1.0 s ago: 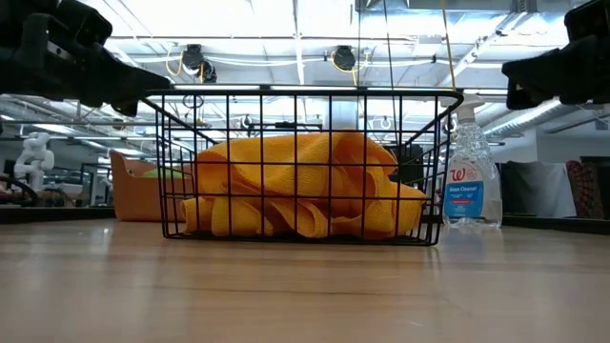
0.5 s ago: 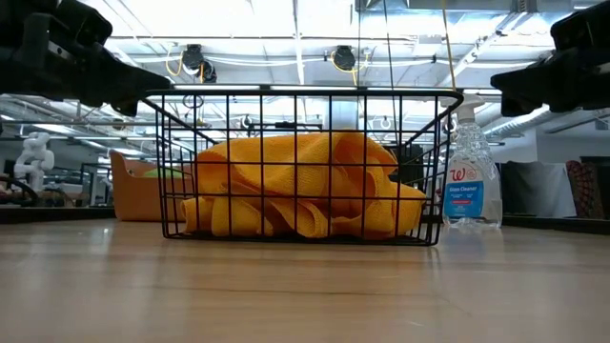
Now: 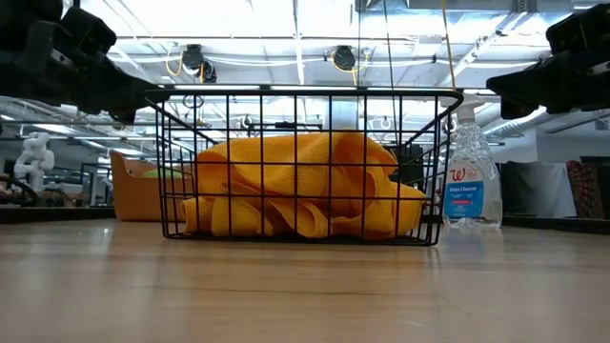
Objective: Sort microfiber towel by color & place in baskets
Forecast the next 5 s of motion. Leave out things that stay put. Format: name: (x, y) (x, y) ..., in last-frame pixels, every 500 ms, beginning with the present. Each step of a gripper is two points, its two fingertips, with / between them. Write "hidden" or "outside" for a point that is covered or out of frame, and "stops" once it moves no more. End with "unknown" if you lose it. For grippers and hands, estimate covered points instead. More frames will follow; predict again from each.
robot's left gripper: (167, 96)/(167, 95) (162, 85)/(162, 84) (149, 82)/(149, 82) (144, 73)/(144, 73) (150, 81)/(150, 81) (149, 78)/(147, 77) stops

